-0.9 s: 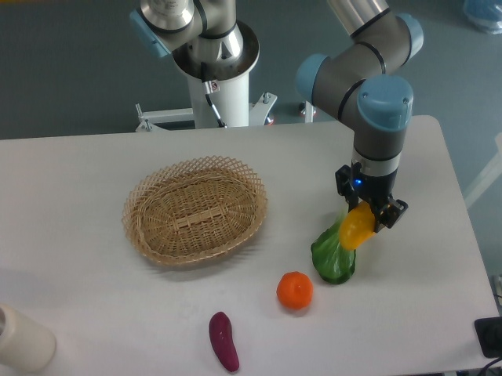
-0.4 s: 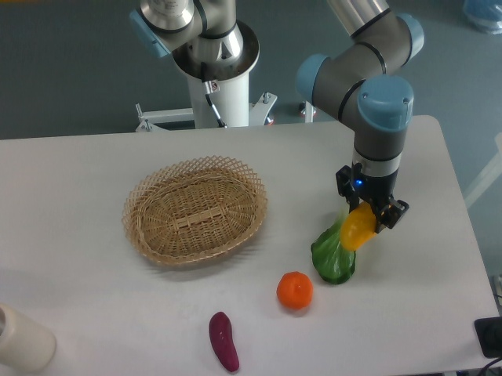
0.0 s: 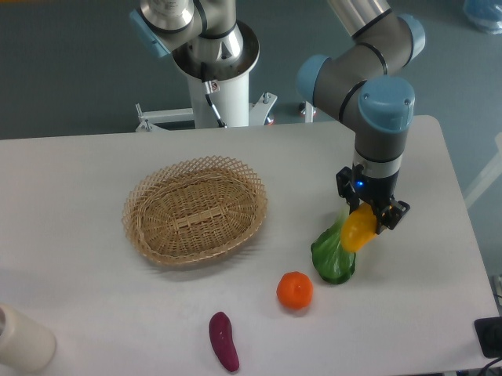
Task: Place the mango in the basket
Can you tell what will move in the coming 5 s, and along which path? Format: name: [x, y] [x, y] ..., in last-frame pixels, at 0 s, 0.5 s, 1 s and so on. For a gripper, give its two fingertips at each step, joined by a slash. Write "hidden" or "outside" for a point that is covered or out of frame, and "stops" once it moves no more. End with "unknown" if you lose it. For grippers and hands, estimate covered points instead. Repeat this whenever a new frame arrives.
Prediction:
yellow mango: [361, 226] [353, 227] [322, 231] [265, 225] [221, 221] [209, 228] [204, 234] [203, 231] stops
gripper: [378, 229]/[357, 214] [373, 228]/[352, 215] [341, 237]/[322, 223] [284, 223]/[267, 207] [227, 227]/[211, 210] [208, 219]/[193, 200] [208, 221]/[186, 193] [252, 227]/[221, 204] [326, 227]/[286, 209] [363, 230]/[322, 209] [393, 214]/[359, 187]

